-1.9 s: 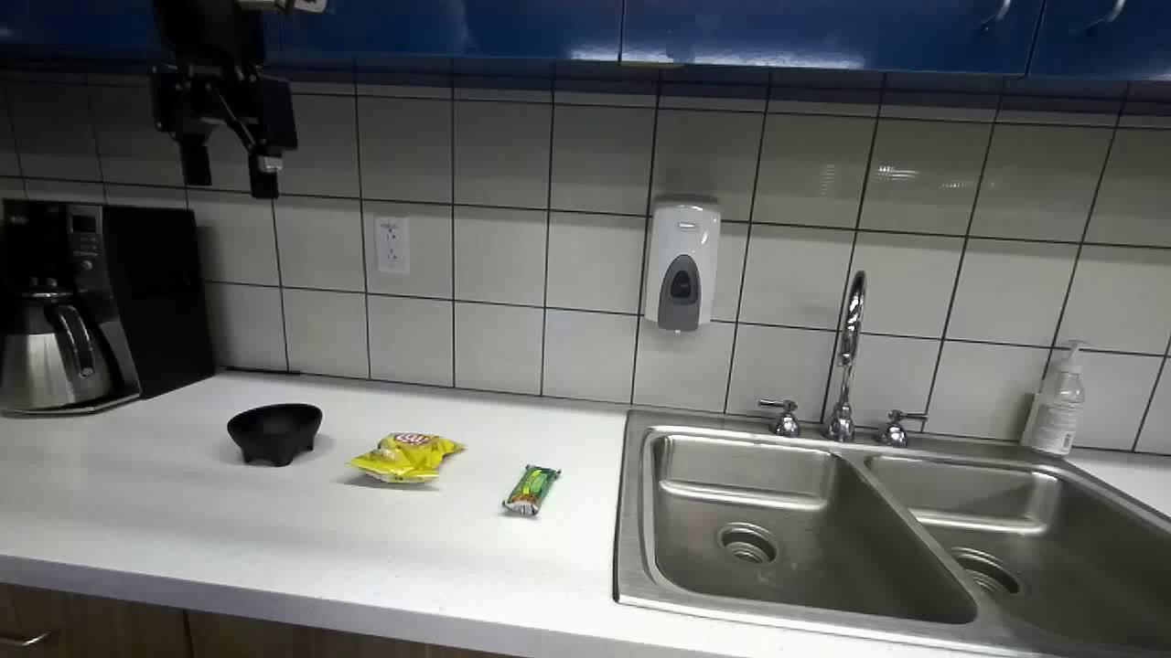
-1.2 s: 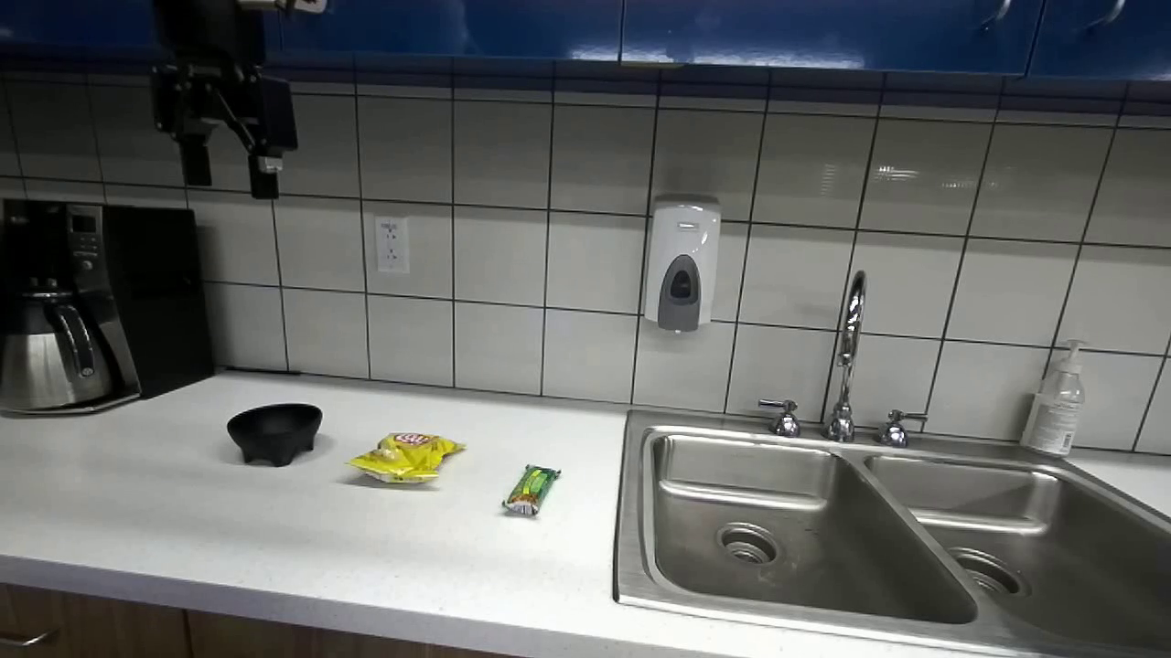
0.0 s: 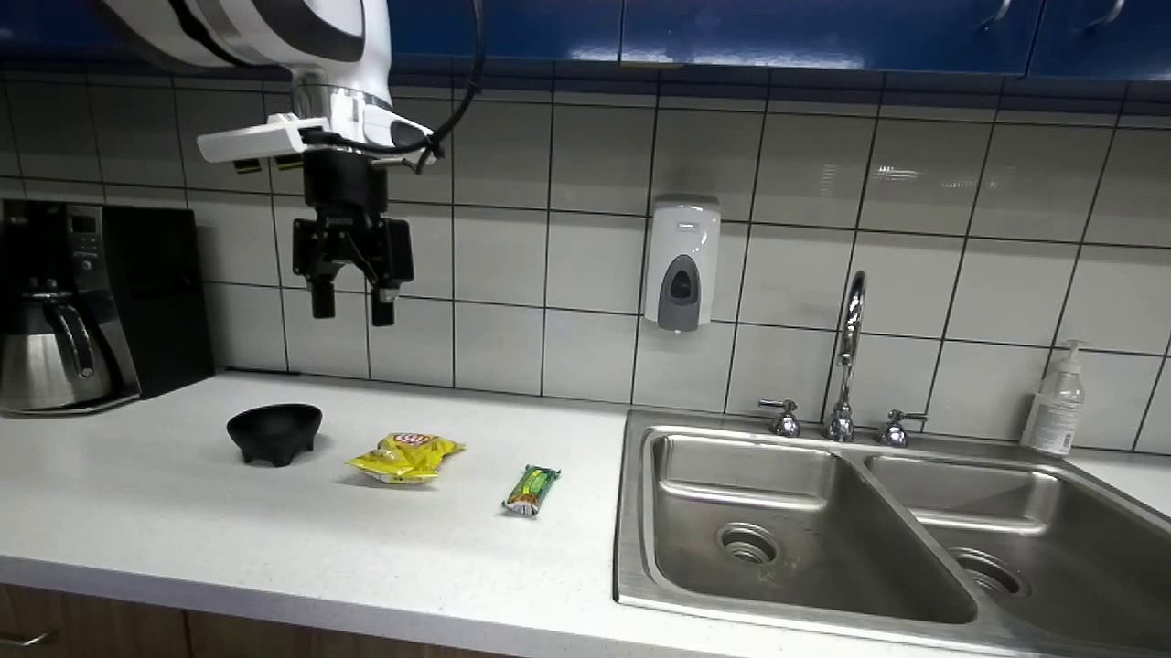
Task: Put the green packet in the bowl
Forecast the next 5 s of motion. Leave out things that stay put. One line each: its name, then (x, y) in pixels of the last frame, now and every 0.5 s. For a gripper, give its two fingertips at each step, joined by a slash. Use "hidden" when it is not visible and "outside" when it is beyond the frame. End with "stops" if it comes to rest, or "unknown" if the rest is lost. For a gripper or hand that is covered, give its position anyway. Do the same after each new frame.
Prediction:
gripper: (383, 324)/(325, 318) (440, 371)/(380, 362) (502, 404)/(438, 397) (544, 420)/(483, 416) (558, 439)/(500, 435) (561, 451)/(503, 448) (572, 471)/(512, 466) (566, 487)/(506, 482) (564, 491)/(504, 486) (564, 493)/(505, 489) (555, 500)/(504, 496)

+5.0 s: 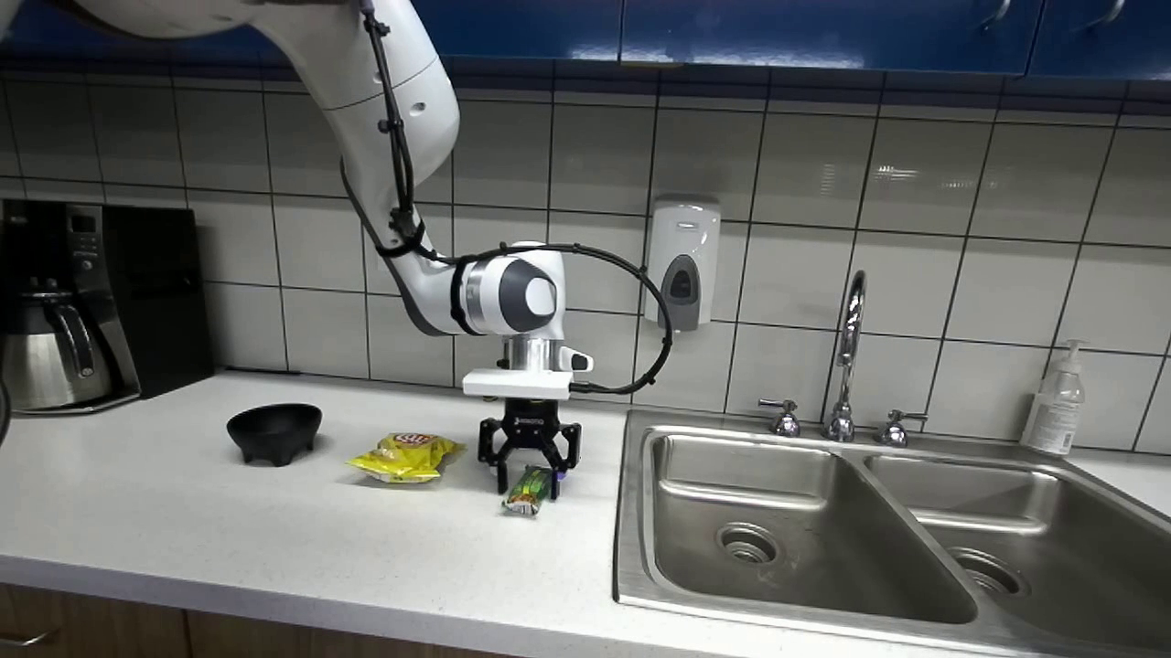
green snack packet: (531, 490) (526, 485) (545, 435) (520, 406) (491, 379) (444, 369) (400, 360) (380, 359) (351, 364) (325, 374) (295, 383)
gripper: (555, 500)/(504, 496) (541, 497)/(516, 496) (560, 447)/(535, 446) (556, 402)/(530, 400) (511, 387)/(484, 385) (457, 369)/(430, 369) (421, 367)/(393, 367) (402, 363)/(375, 364) (373, 368)/(344, 369) (348, 379)/(319, 380) (317, 389)/(286, 390)

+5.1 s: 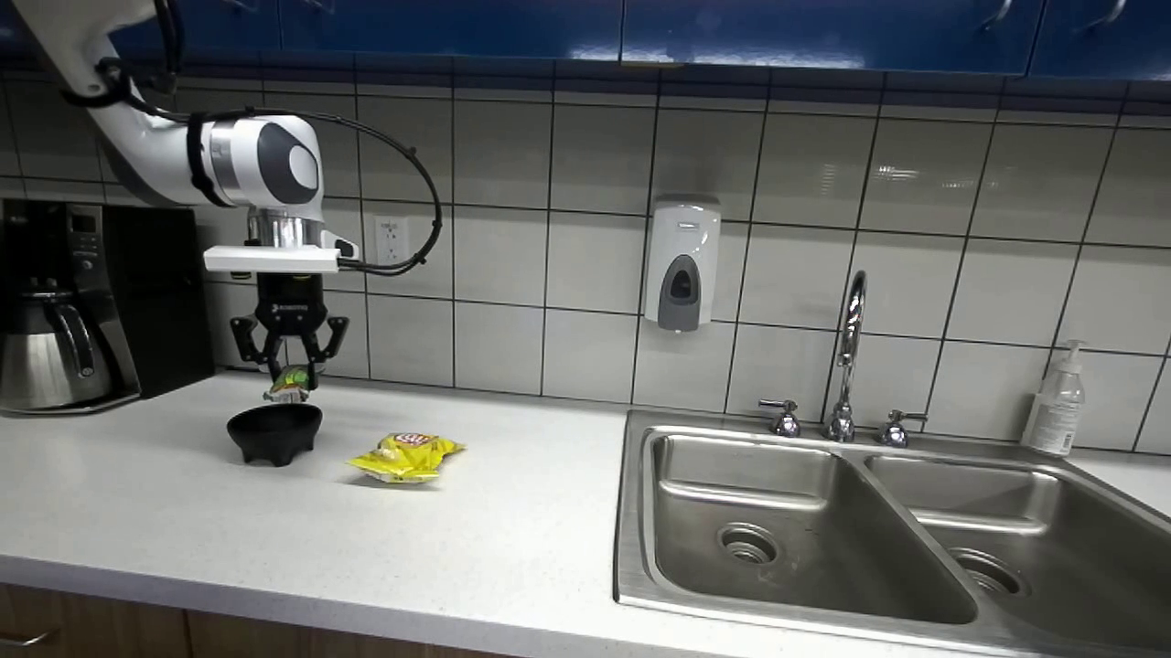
green snack packet: (291, 384) (260, 399) (252, 413) (258, 415) (263, 416) stops
gripper: (314, 389)/(283, 390) (284, 402)/(252, 405) (270, 415)/(238, 420) (281, 418)/(251, 423) (287, 416)/(258, 420) (287, 421)/(258, 425) (295, 420)/(257, 426) (311, 406)/(245, 415) (328, 378)/(264, 384) (337, 368)/(272, 371) (334, 379)/(265, 380)

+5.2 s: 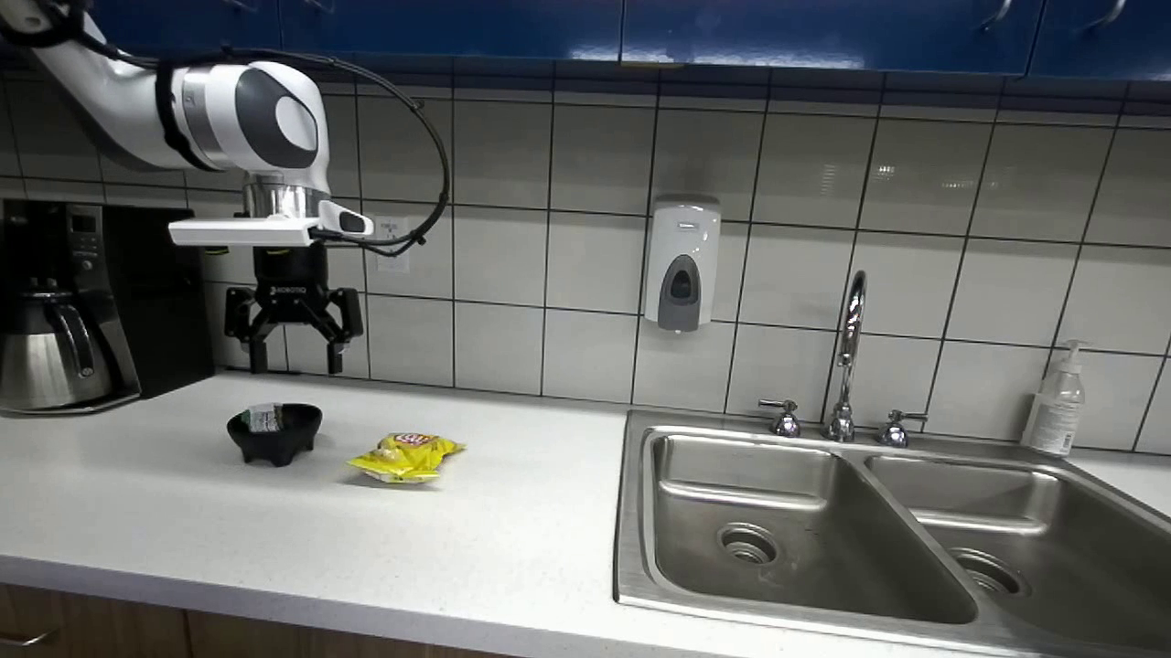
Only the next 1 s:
gripper: (335, 373)/(263, 374) (321, 355)/(242, 356) (310, 346)/(228, 346)

